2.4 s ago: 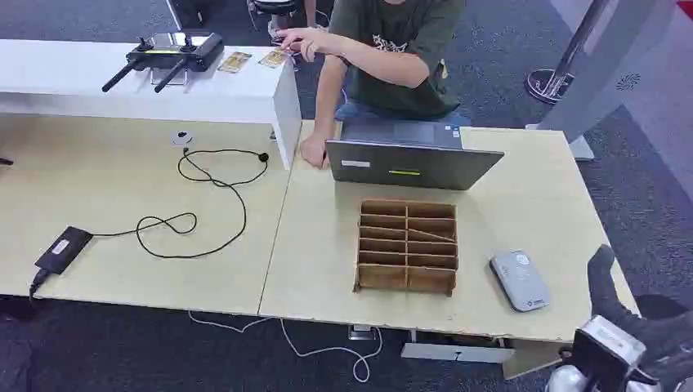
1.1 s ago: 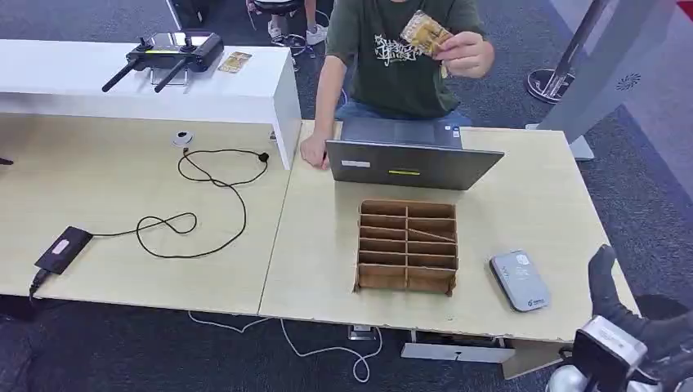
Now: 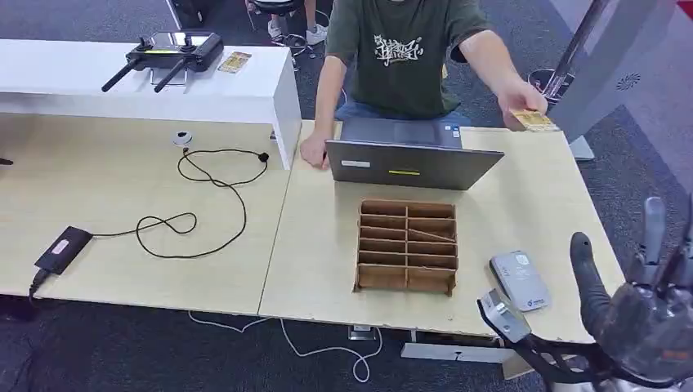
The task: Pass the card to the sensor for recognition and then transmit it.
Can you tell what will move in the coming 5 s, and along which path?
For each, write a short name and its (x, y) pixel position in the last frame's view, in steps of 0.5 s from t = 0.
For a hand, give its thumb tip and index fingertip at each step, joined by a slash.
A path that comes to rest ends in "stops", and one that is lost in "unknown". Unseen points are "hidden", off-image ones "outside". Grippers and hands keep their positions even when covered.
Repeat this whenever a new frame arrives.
yellow card: (534, 119) (519, 122) (505, 125) (497, 125) (489, 125) hidden (436, 135) (451, 132) (459, 129) (463, 125) (469, 118)
robot hand: (579, 235)/(654, 200) (537, 228)/(607, 186) (497, 218)/(558, 168) (464, 190)/(502, 133) (430, 163)/(446, 99) (421, 150)/(430, 84) (431, 152)/(444, 80) (451, 148)/(474, 73) (455, 145)/(480, 73) (458, 136)/(479, 78) (465, 124)/(476, 100)
human hand on the right: (532, 109)/(518, 116) (518, 111)/(504, 116) (506, 113)/(493, 116) (500, 112)/(488, 116) (493, 112)/(484, 117) (471, 115)/(461, 120) (445, 118)/(435, 121) (453, 120)/(439, 118) (461, 117)/(450, 116) (461, 119)/(450, 118) (458, 115)/(450, 124)

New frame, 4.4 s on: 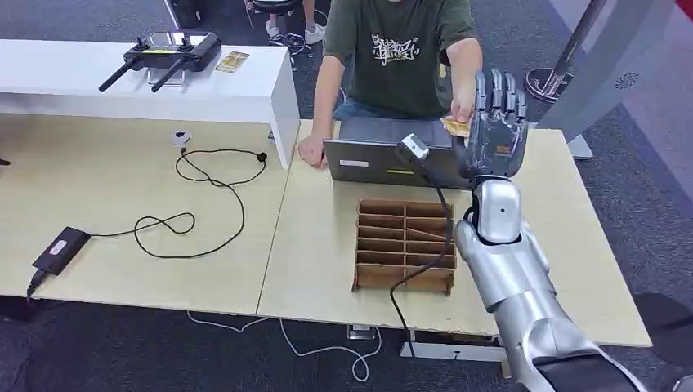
yellow card: (461, 127) (467, 120) (472, 114) (481, 119) (526, 119) (549, 126) (567, 143) (574, 159) (580, 174) (596, 209) (596, 224)
robot hand: (457, 139)/(480, 74) (464, 126)/(477, 95) (469, 121)/(479, 106) (479, 123)/(491, 109) (528, 119)/(545, 108) (552, 126)/(573, 117) (574, 148)/(591, 138) (579, 165)/(597, 155) (583, 181)/(602, 172) (596, 214)/(615, 206) (601, 230)/(620, 223)
human hand on the right: (461, 119)/(450, 117) (459, 116)/(450, 123) (468, 102)/(460, 108) (473, 132)/(476, 144) (465, 141)/(474, 149) stops

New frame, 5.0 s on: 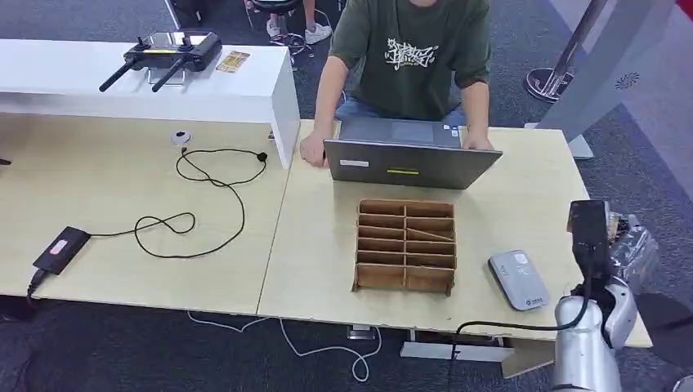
yellow card: (596, 224) (580, 236) (566, 261) (569, 274) (574, 269) (571, 258) (532, 275) (528, 278) (523, 277) (523, 271) (535, 265)
robot hand: (601, 230)/(620, 223) (588, 241)/(607, 236) (577, 263)/(597, 260) (579, 276)/(597, 273) (584, 272)/(604, 269) (582, 263)/(602, 261) (544, 276)/(563, 273) (541, 279)/(560, 276) (536, 278)/(556, 274) (536, 272)/(555, 268) (546, 267)/(566, 264)

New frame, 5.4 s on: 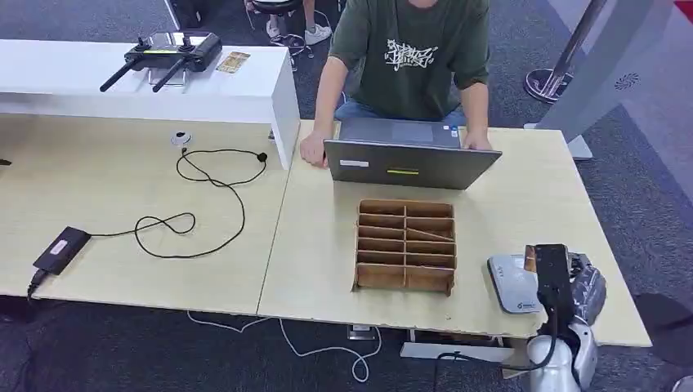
yellow card: (545, 260) (575, 252) (610, 246) (583, 210) (543, 168) (496, 120) (457, 97) (449, 95) (448, 96) hidden (328, 44)
robot hand: (554, 263)/(574, 261) (579, 255)/(599, 252) (606, 248)/(628, 243) (579, 212)/(595, 205) (540, 171)/(553, 161) (493, 125)/(504, 113) (452, 102)/(463, 87) (443, 101)/(453, 86) (437, 107)/(445, 77) (428, 118)/(440, 59) (435, 129)/(456, 61)
human hand on the right: (465, 145)/(478, 152) (466, 145)/(479, 152) (466, 145)/(479, 152) (465, 145)/(478, 152) (471, 126)/(477, 135) (481, 93)/(475, 107) (457, 88)/(447, 102) (447, 90)/(435, 112) (443, 91)/(433, 106) (407, 72)/(400, 79) (342, 45)/(338, 53)

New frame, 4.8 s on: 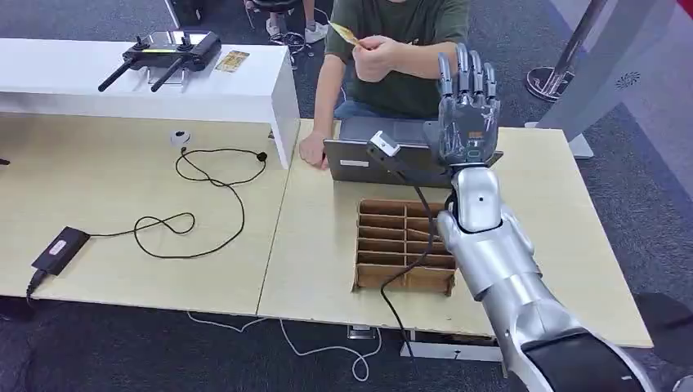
yellow card: (349, 37) (297, 54) (266, 64) stops
robot hand: (428, 123)/(443, 54) (445, 137)/(475, 70) (473, 160)/(517, 98) (516, 199)/(572, 144) (556, 237)/(624, 189) (574, 264)/(657, 224) (573, 285)/(643, 243) (580, 319)/(646, 276) (575, 333)/(628, 286) (550, 330)/(604, 279) (494, 312)/(534, 254)
human hand on the left: (327, 161)/(321, 168) (326, 161)/(320, 167) (326, 160)/(320, 167) (327, 161)/(320, 168) (327, 161)/(321, 167) (327, 159)/(321, 165) (327, 158)/(321, 165) (327, 158)/(321, 165) (329, 153)/(322, 160) (361, 103)/(356, 110) (463, 0)/(473, 0)
human hand on the right: (361, 42)/(355, 50) (315, 49)/(312, 58) (324, 72)/(325, 81) (416, 118)/(425, 127) (471, 146)/(484, 155) stops

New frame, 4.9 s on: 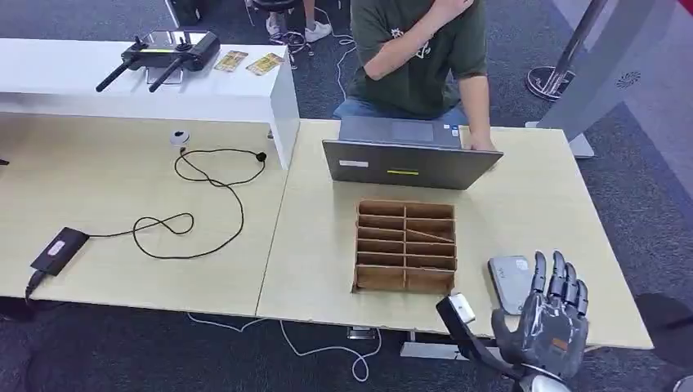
robot hand: (497, 311)/(539, 253) (480, 316)/(511, 256) (478, 318)/(508, 257) (458, 312)/(481, 250) (443, 307)/(462, 246) (433, 307)/(455, 247) (425, 303)/(445, 244) (419, 301)/(436, 245) (416, 297)/(433, 243) (417, 291)/(435, 236) (430, 290)/(450, 234)
human hand on the left: (465, 0)/(474, 0) (459, 0)/(469, 0) (465, 0)/(474, 0) (458, 0)/(468, 0) (457, 0)/(467, 0) (461, 0)/(472, 0) (429, 61)/(431, 67) outside outside outside outside
human hand on the right: (469, 146)/(482, 154) (469, 146)/(482, 154) (469, 146)/(482, 154) (467, 146)/(480, 154) (466, 145)/(479, 154) (468, 146)/(481, 154) (469, 146)/(482, 154) (474, 160)/(480, 172) (478, 170)/(479, 184) stops

